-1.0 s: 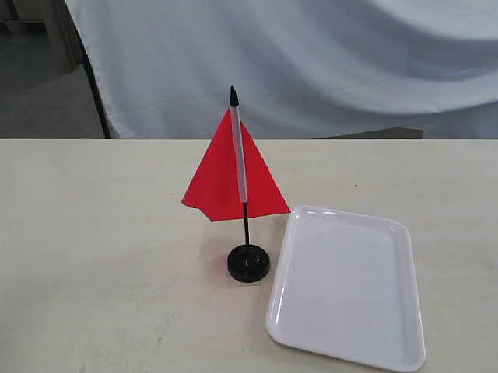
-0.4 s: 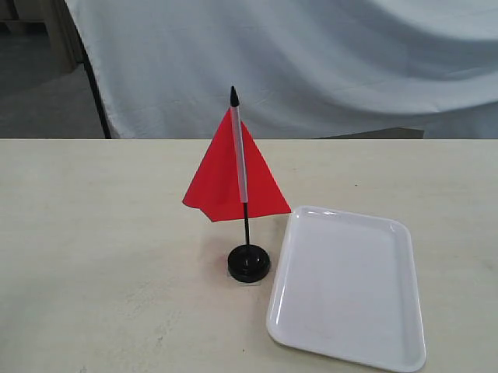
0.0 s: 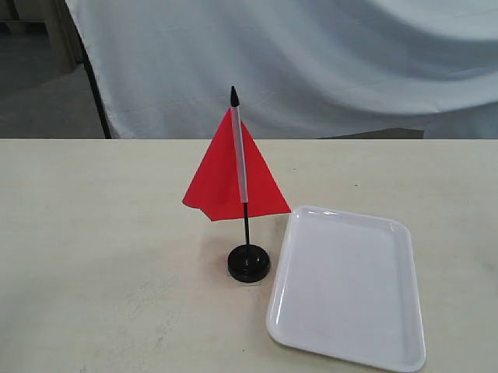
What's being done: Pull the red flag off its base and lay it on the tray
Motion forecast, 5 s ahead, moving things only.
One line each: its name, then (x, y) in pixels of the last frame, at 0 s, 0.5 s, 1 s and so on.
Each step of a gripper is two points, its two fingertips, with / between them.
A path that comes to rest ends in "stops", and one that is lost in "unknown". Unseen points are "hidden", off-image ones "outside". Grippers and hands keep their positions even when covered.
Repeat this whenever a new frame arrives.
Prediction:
red flag on a pole: (237, 176) (237, 176) (237, 176) (237, 176) (234, 174) (229, 169) (277, 119) (343, 147) (364, 220) (343, 269) (337, 260)
robot's right gripper: outside (319, 192)/(319, 191) (296, 223)/(304, 217) (265, 221)/(315, 182) (224, 216)/(265, 178) (225, 204)/(227, 202) (270, 113)/(272, 111) (406, 137)/(407, 134) (383, 200)/(382, 198) (373, 252)/(358, 232) (384, 221)/(381, 214)

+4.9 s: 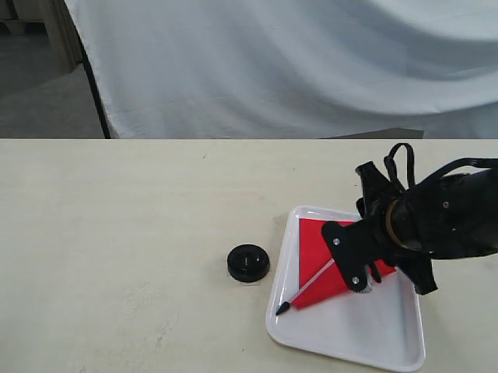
robot's right gripper: (383, 244)/(366, 211) (455, 204)/(455, 204) outside outside outside outside outside outside stops

